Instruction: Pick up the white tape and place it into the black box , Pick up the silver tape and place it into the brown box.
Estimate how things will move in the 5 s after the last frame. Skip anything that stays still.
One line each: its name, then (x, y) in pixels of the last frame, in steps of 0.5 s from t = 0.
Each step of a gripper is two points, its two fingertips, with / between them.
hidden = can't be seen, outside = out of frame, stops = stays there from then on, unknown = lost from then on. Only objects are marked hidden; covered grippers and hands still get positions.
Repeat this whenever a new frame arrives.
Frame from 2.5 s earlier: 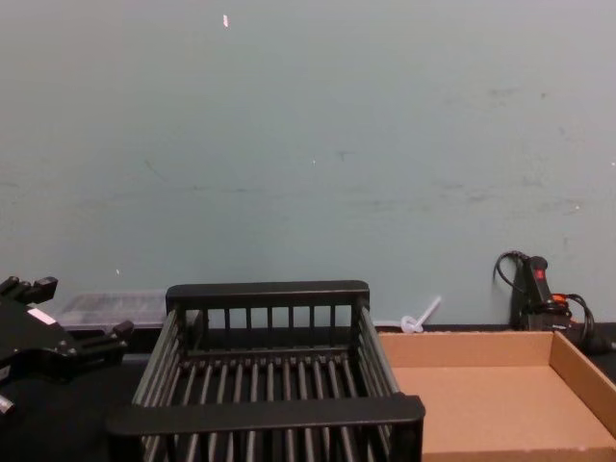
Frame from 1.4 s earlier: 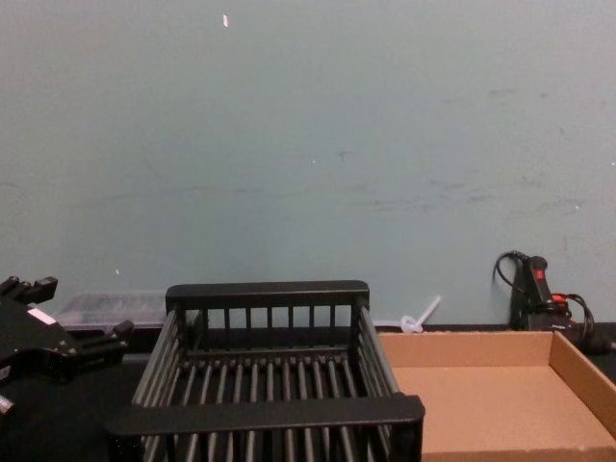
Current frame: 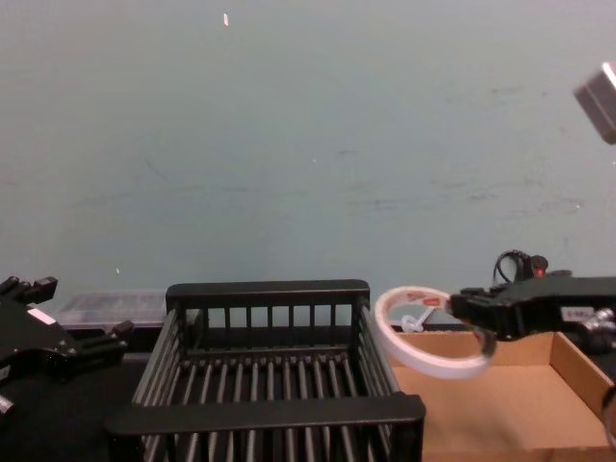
white tape roll: (434, 332) (403, 334) (372, 336) (351, 355) (361, 388) stops
right gripper: (449, 306)/(461, 298) (419, 303)/(431, 294) (389, 299)/(401, 289) (362, 298)/(380, 284) (348, 304)/(392, 278) (346, 304)/(402, 272) (379, 296)/(437, 263) (456, 367)/(507, 315) (456, 460)/(505, 443) outside outside

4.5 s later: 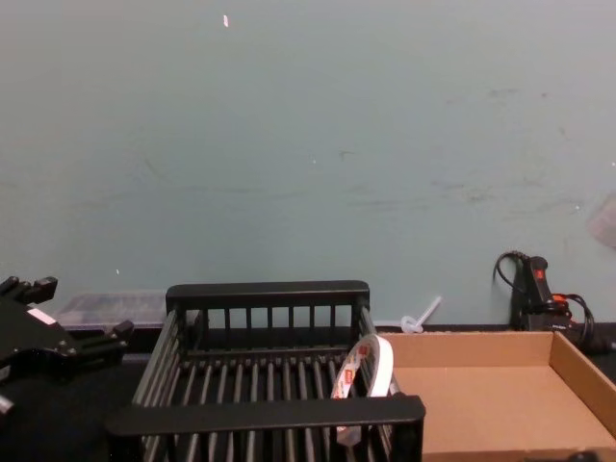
silver tape roll: hidden hidden hidden hidden hidden hidden hidden hidden (487, 428) (512, 383) (518, 387)
right gripper: outside outside outside outside outside outside outside outside (482, 402)/(496, 388) (511, 362)/(525, 352) (514, 358)/(538, 344)

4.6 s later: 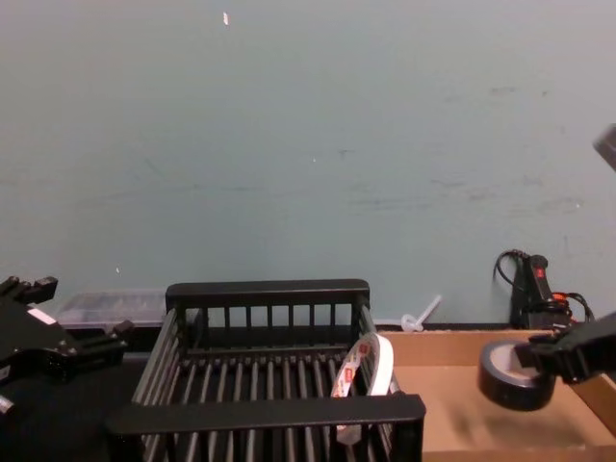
silver tape roll: (517, 374) (518, 391) (520, 407) (521, 420) stops
right gripper: (517, 354)/(531, 345) (513, 359)/(539, 344) (509, 365)/(547, 343) (506, 366)/(556, 338) (507, 351)/(566, 319) (537, 337)/(598, 307) (577, 348)/(614, 321) (590, 358)/(614, 332) stops

